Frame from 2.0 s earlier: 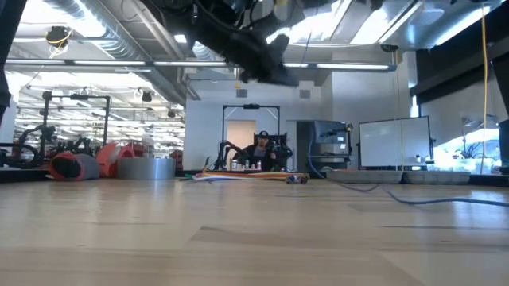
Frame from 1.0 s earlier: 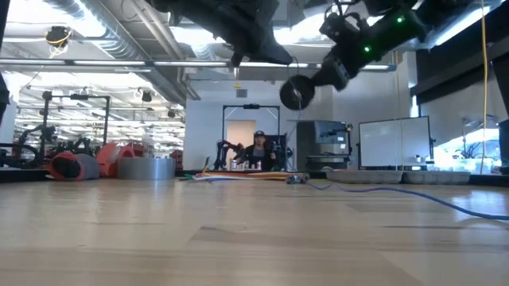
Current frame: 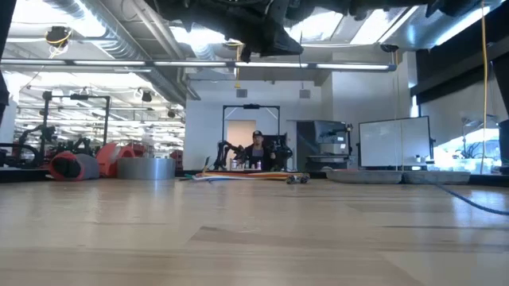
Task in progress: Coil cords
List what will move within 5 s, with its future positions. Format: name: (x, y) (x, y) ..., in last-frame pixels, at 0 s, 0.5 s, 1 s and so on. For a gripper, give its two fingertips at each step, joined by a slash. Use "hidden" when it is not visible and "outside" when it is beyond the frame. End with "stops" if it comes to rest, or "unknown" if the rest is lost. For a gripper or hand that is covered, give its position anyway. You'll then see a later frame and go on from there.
black spool: hidden hidden hidden hidden hidden hidden (313, 96) (298, 87) (276, 49) hidden hidden
blue cord: (350, 160) (412, 116) (378, 154) (371, 153) (365, 151) (356, 160) (345, 174) (348, 177) (351, 171) (354, 166) (374, 162)
robot's left gripper: (300, 64)/(300, 64) (299, 75)/(299, 75) (299, 84)/(301, 83) (318, 80)/(323, 76) (320, 79)/(321, 79) (283, 100)/(283, 100) (266, 96)/(266, 96) (302, 69)/(302, 69) (306, 74)/(306, 74) (305, 76)/(305, 76) (302, 89)/(302, 89)
robot's right gripper: outside outside outside outside outside outside (323, 74)/(323, 74) (304, 79)/(304, 79) (286, 32)/(286, 33) outside outside

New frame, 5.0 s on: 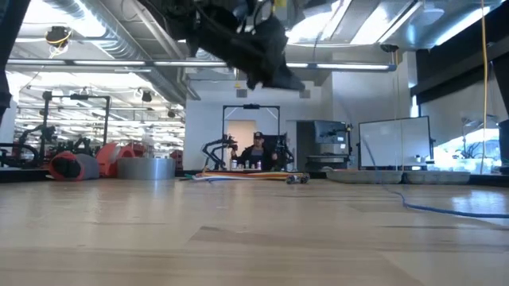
black spool: hidden hidden hidden hidden hidden (325, 90) (312, 80) (322, 95) (297, 86) (276, 63) hidden
blue cord: (374, 162) (377, 157) (380, 153) (377, 161) (358, 175) (334, 180) (321, 180) (320, 183) (335, 185) (344, 184) (342, 180)
robot's left gripper: (302, 89)/(302, 89) (313, 74)/(316, 72) (321, 71)/(325, 65) (327, 73)/(328, 71) (274, 113)/(274, 113) (260, 101)/(260, 101) (244, 113)/(244, 113) (244, 111)/(244, 111) (293, 64)/(293, 64) (298, 60)/(299, 60) (300, 59)/(300, 59)
robot's right gripper: outside outside outside outside (319, 5)/(320, 5) (329, 78)/(329, 78) (318, 66)/(318, 66) (328, 83)/(328, 83) (308, 97)/(308, 96) (287, 53)/(287, 53) (285, 31)/(285, 32)

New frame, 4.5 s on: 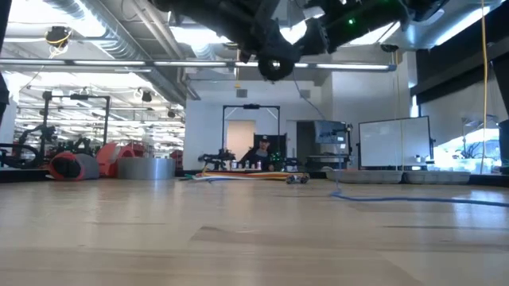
black spool: (276, 63) hidden hidden hidden hidden hidden (328, 70) (319, 89) (295, 83) (275, 41) hidden
blue cord: (344, 184) (342, 180) (341, 176) (340, 173) (337, 167) (336, 167) (331, 175) (336, 182) (344, 181) (349, 171) (359, 159)
robot's left gripper: (298, 60)/(299, 60) (300, 59)/(300, 59) (292, 72)/(292, 72) (287, 78)/(287, 78) (288, 78)/(288, 78) (287, 81)/(287, 81) (269, 98)/(269, 98) (274, 90)/(274, 90) (295, 67)/(295, 67) (298, 60)/(298, 59) (322, 54)/(322, 54)
robot's right gripper: (287, 53)/(287, 53) (285, 31)/(285, 32) (285, 29)/(285, 29) (304, 3)/(305, 3) outside outside (334, 28)/(334, 28) (329, 94)/(329, 93) (299, 73)/(299, 73) (290, 18)/(290, 18) outside

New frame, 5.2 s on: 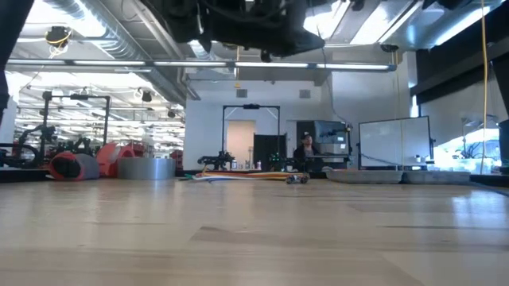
blue cord: (363, 154) (374, 150) (383, 144) (381, 136) (380, 139) (382, 141) (376, 147) (369, 154) (363, 160) (356, 163) (350, 166)
robot's left gripper: (329, 57)/(329, 57) (330, 64)/(330, 64) (325, 74)/(330, 72) (330, 66)/(335, 62) (342, 45)/(345, 39) (349, 41)/(352, 34) (349, 37)/(349, 36) (332, 79)/(332, 79) (344, 56)/(344, 55) (327, 68)/(327, 68) (314, 85)/(315, 85)
robot's right gripper: outside outside outside outside outside outside outside outside outside outside (308, 15)/(308, 14)

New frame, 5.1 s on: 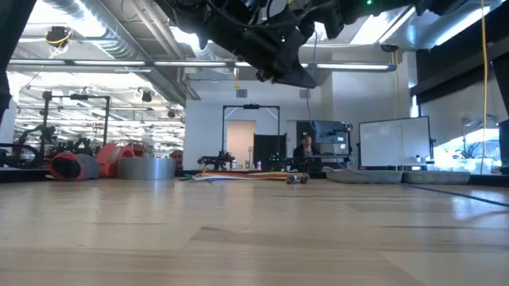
black spool: hidden hidden hidden hidden (337, 91) (302, 68) (281, 55) hidden hidden hidden (325, 71)
blue cord: (348, 167) (347, 167) (348, 172) (349, 178) (350, 184) (365, 182) (381, 171) (400, 144) (415, 132) (379, 168) (369, 178)
robot's left gripper: (314, 85)/(315, 85) (314, 86)/(314, 86) (289, 100)/(289, 100) (274, 97)/(274, 97) (283, 76)/(283, 76) (305, 46)/(305, 46) (312, 31)/(312, 31) (311, 34)/(311, 33) (317, 51)/(317, 50) (298, 68)/(298, 68) (252, 87)/(252, 87)
robot's right gripper: (306, 17)/(306, 17) (305, 13)/(305, 13) outside (334, 21)/(334, 21) (340, 77)/(340, 77) (305, 76)/(305, 76) (290, 23)/(290, 23) outside outside outside (329, 45)/(329, 44)

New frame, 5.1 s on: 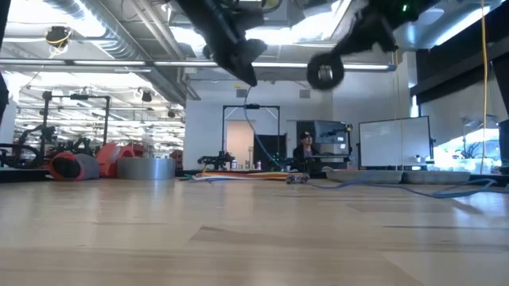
black spool: (325, 71) (306, 109) (269, 49) hidden hidden hidden (314, 52) (307, 80) (290, 70) (272, 32) hidden
blue cord: (369, 181) (377, 181) (388, 183) (386, 182) (385, 180) (382, 179) (386, 183) (392, 186) (394, 186) (398, 183) (407, 169)
robot's left gripper: (254, 85)/(254, 85) (291, 50)/(291, 50) (302, 51)/(302, 51) (302, 49)/(302, 49) (297, 64)/(297, 64) (290, 75)/(290, 75) (263, 82)/(263, 82) (267, 73)/(267, 73) (290, 56)/(290, 56) (293, 54)/(293, 54) (289, 72)/(289, 72)
robot's right gripper: (329, 61)/(329, 61) (310, 95)/(310, 95) (281, 41)/(281, 41) outside outside outside (326, 19)/(326, 19) (315, 81)/(315, 81) (292, 70)/(292, 70) (290, 13)/(290, 13) outside

